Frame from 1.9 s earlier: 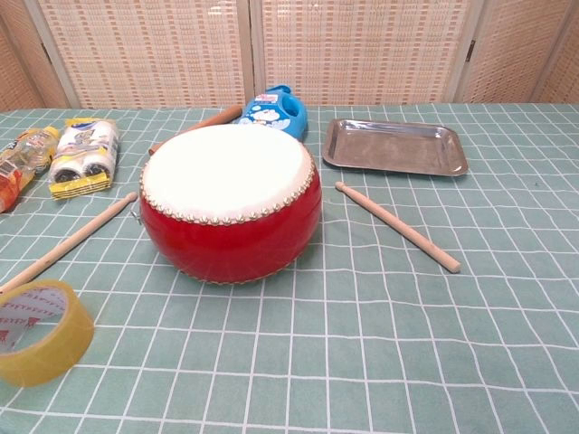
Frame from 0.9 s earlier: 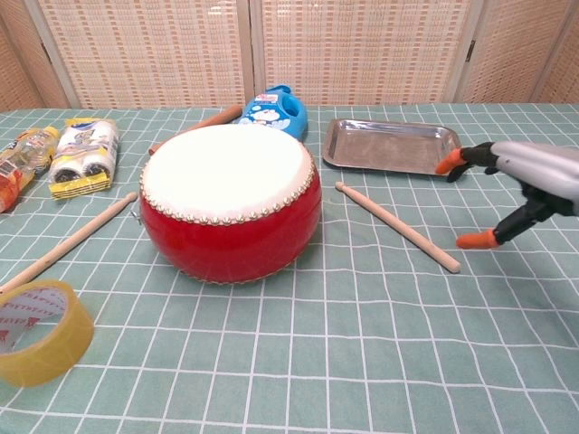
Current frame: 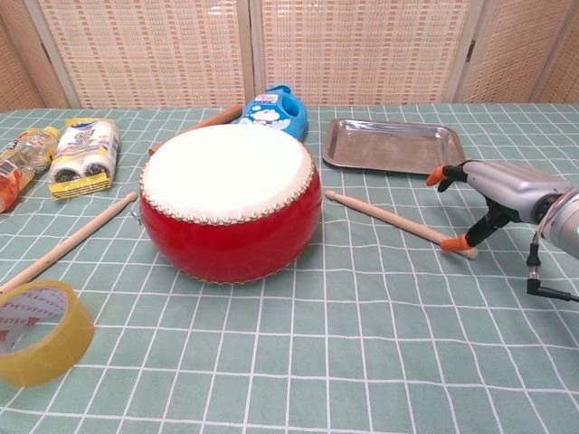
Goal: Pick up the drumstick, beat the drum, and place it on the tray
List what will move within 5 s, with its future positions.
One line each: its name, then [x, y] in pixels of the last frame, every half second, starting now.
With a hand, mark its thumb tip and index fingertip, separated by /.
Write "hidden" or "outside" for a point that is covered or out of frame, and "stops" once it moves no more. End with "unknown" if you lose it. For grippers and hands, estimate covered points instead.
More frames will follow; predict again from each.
light wooden drumstick: [403, 223] [403, 223] [403, 223] [401, 225] [399, 206] [423, 158] [439, 161] [449, 176] [457, 183] [472, 186] [495, 192]
right robot hand: [441, 246]/[428, 184] [400, 206]/[395, 179] [369, 216]/[371, 201] [364, 218]/[369, 206] [363, 194]/[370, 182] [405, 128]/[416, 117] [434, 123]/[432, 118] [446, 135]/[428, 133] [448, 147]/[422, 141] [469, 165]/[438, 158] [481, 193]/[449, 186]

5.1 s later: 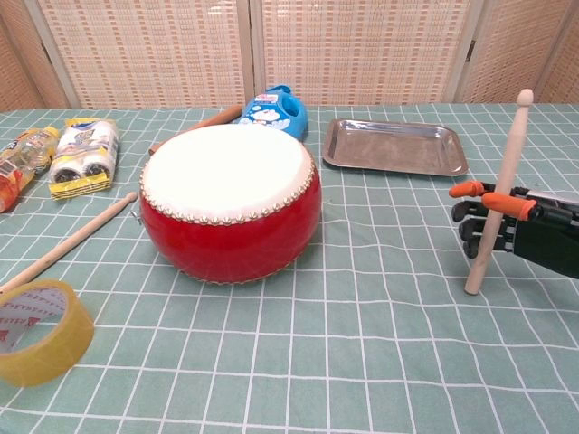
light wooden drumstick: [500, 193] [513, 214] [508, 220] [508, 182] [471, 119] [389, 93] [318, 93] [300, 77] [312, 91] [313, 84] [325, 99]
right robot hand: [483, 199]/[451, 193] [481, 219]/[456, 212] [469, 222]/[469, 217] [458, 188]/[472, 187] [427, 146]/[444, 138] [368, 120]/[378, 112] [307, 112]/[314, 107] [290, 94]/[296, 91] [302, 107]/[309, 104] [302, 102]/[308, 98] [314, 116]/[321, 112]

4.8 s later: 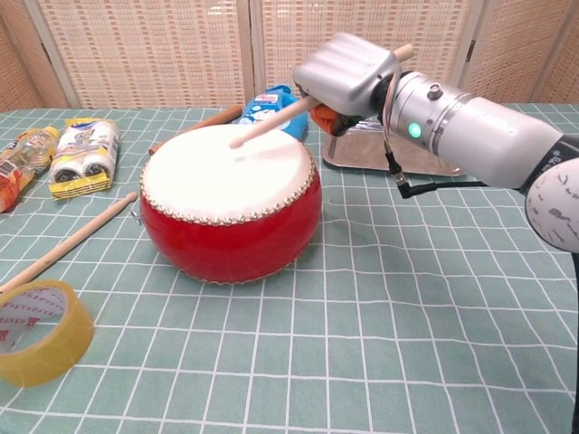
light wooden drumstick: [321, 96] [330, 103] [317, 72] [330, 102] [330, 102] [354, 93] [396, 93] [408, 118] [412, 134] [379, 154] [361, 136]
right robot hand: [311, 113]/[318, 109] [319, 120]/[326, 116] [302, 94]/[309, 89] [319, 119]/[326, 115] [319, 119]/[326, 115] [340, 112]/[347, 107] [381, 112]/[386, 105] [394, 130]/[397, 120] [392, 139]/[393, 124] [391, 163]/[383, 97] [399, 121]/[393, 79]

